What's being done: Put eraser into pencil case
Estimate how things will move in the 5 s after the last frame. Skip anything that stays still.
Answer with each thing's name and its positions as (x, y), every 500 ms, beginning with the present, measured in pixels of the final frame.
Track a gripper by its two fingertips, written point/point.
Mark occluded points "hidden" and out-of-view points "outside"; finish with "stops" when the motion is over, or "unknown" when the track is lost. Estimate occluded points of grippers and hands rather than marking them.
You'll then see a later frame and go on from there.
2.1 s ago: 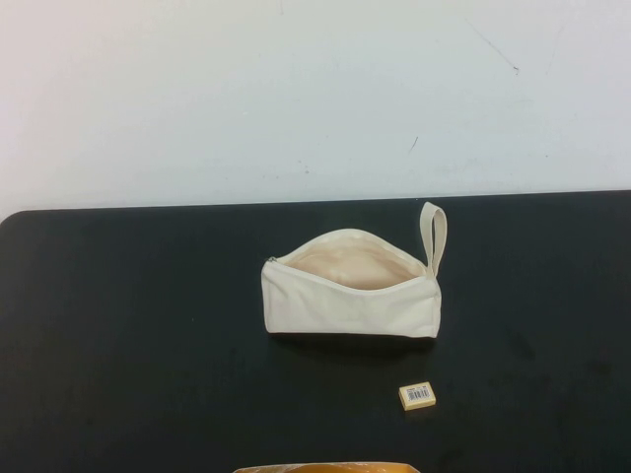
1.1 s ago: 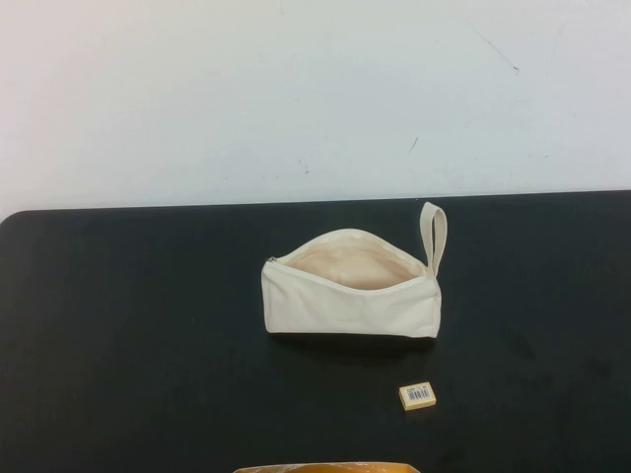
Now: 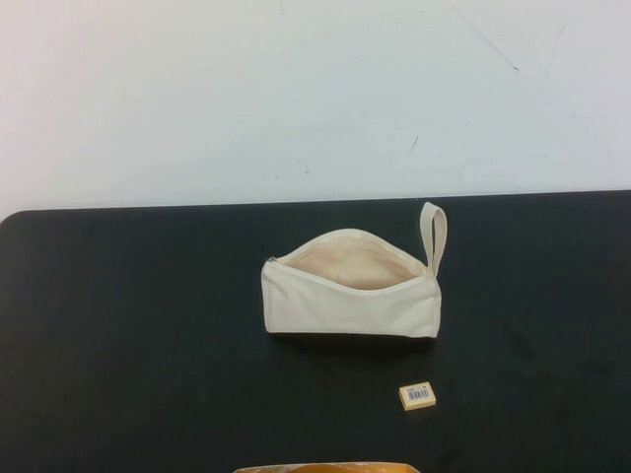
robot's right gripper: outside outside (463, 375)/(463, 375) (378, 387)/(421, 365) (399, 409)/(438, 387) (401, 404)/(429, 390) (378, 317)/(406, 304) (337, 219)/(363, 210) (361, 214)/(397, 207) (471, 177)/(471, 177) outside

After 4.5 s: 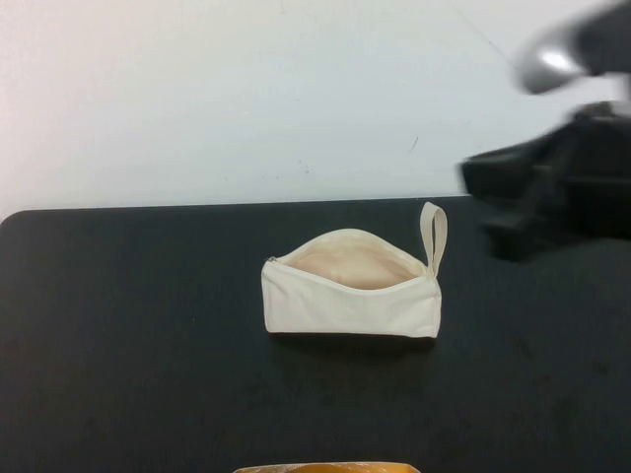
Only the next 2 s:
robot's right gripper: (471, 177)/(471, 177) outside outside outside outside

